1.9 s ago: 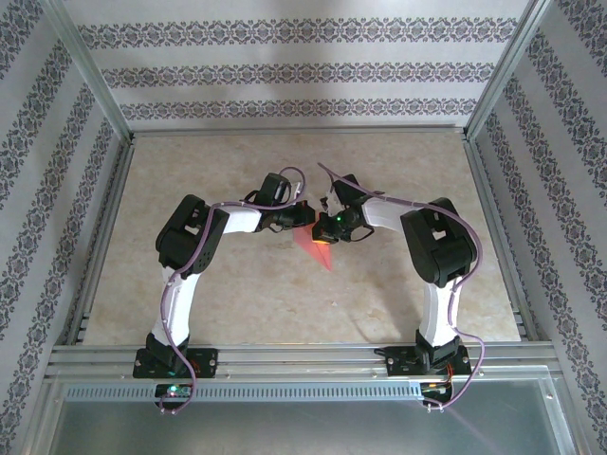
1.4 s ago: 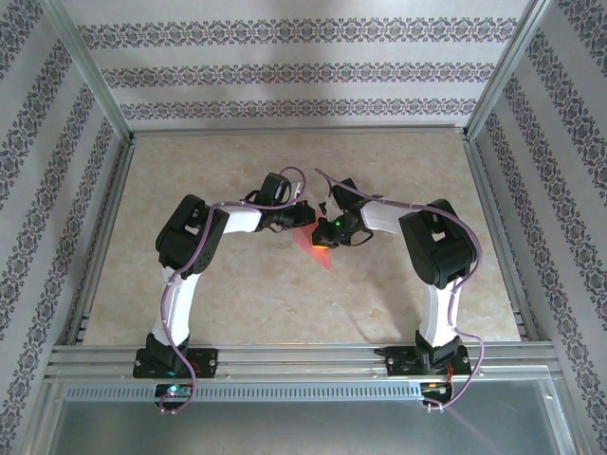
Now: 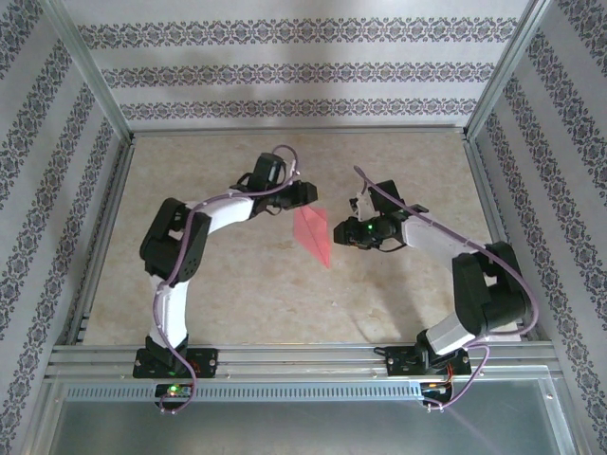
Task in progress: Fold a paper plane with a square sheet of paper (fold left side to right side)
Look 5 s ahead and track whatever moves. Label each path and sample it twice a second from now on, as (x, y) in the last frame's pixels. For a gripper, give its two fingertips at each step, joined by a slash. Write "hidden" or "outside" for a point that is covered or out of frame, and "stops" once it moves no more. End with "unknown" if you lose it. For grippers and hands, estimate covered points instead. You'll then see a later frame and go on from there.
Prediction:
pink folded paper: (313, 233) (314, 233) (315, 223) (313, 196) (310, 185) (309, 182) (309, 179) (306, 180) (315, 183) (324, 205) (328, 217)
robot's left gripper: (312, 198)/(318, 196) (281, 205)/(289, 202) (272, 198)/(285, 191) (289, 165)/(295, 160) (306, 169)/(307, 166) (306, 165)/(306, 165) (306, 160)/(306, 160) (306, 160)/(307, 160) (286, 164)/(291, 160) (199, 162)/(215, 156) (183, 178)/(201, 170)
robot's right gripper: (333, 241)/(342, 243) (322, 228)/(329, 230) (328, 214)/(328, 214) (332, 182)/(332, 182) (317, 184)/(317, 184) (330, 177)/(334, 179) (319, 202)/(330, 205) (312, 188)/(317, 190) (320, 191)/(320, 191) (334, 204)/(334, 204) (323, 227)/(323, 226)

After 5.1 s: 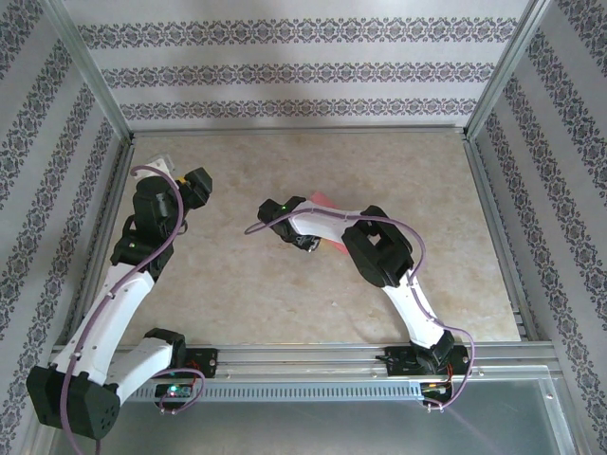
pink folded paper: (328, 219) (326, 220) (326, 220) (326, 220) (323, 226) (320, 235) (316, 243) (317, 248) (319, 249) (320, 245) (321, 244)
robot's left gripper: (185, 179)/(202, 172) (216, 192)/(233, 185) (282, 224)/(296, 216) (311, 214)/(318, 209) (306, 211)/(307, 211) (303, 222)/(303, 222) (304, 228)/(304, 228) (303, 233)/(303, 233) (302, 235)/(303, 234) (294, 218)/(306, 224) (322, 257)/(336, 271)
robot's right gripper: (321, 235)/(324, 230) (313, 232)/(328, 222) (364, 208)/(387, 211) (392, 211)/(414, 222) (385, 206)/(399, 216) (342, 224)/(354, 232) (322, 227)/(331, 234) (318, 225)/(325, 230) (321, 222)/(323, 224) (329, 220)/(329, 220) (332, 223)/(333, 223)

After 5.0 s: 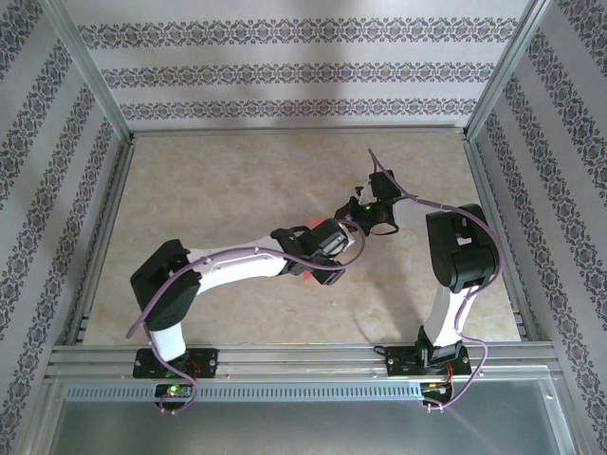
robot's left gripper: (322, 257)/(336, 271) (314, 261)/(324, 271) (317, 266)/(320, 269) (319, 272)/(319, 272) (320, 265)/(320, 265) (323, 256)/(323, 256) (323, 252)/(324, 252) (324, 250)/(324, 250) (322, 251)/(323, 251) (318, 249)/(324, 246) (317, 238)/(322, 236)
robot's right gripper: (332, 223)/(333, 223) (330, 226)/(331, 226) (331, 226)/(331, 226) (351, 216)/(357, 221) (364, 229)/(374, 236) (338, 225)/(348, 231) (326, 228)/(336, 233) stops

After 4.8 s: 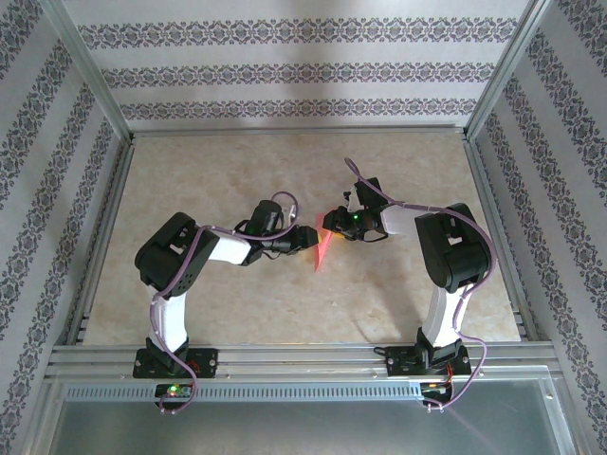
robot's left gripper: (314, 243)/(320, 240) (318, 239)/(320, 238) (318, 239)/(319, 238) (317, 240)/(318, 239) (317, 240)/(317, 240) (317, 241)/(317, 241) (317, 241)/(317, 241) (317, 241)/(317, 241) (317, 241)/(317, 241) (316, 240)/(320, 239) (305, 227)/(308, 226)

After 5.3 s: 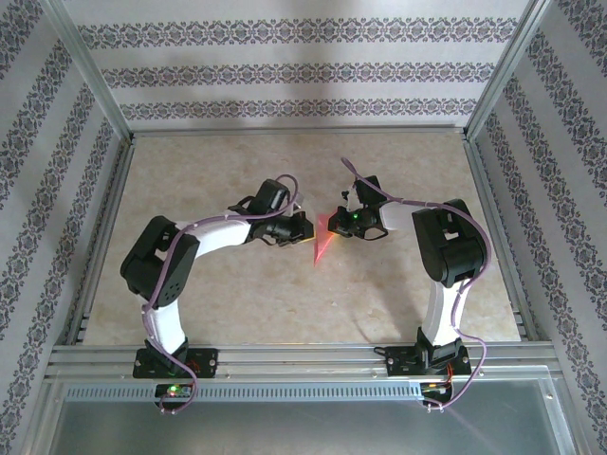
robot's left gripper: (314, 236)/(315, 236) (327, 241)/(327, 241) (324, 252)/(324, 252) (323, 254)/(324, 254) (322, 255)/(322, 255) stops

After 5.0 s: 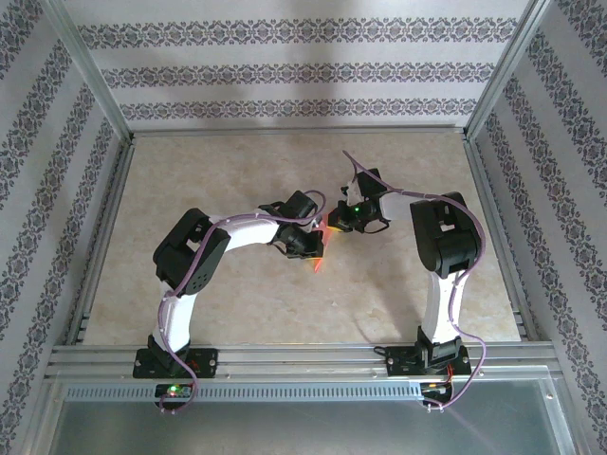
robot's right gripper: (329, 225)/(329, 225) (338, 209)/(338, 210) (349, 194)/(349, 194) (322, 233)/(322, 233) (320, 243)/(320, 243) stops

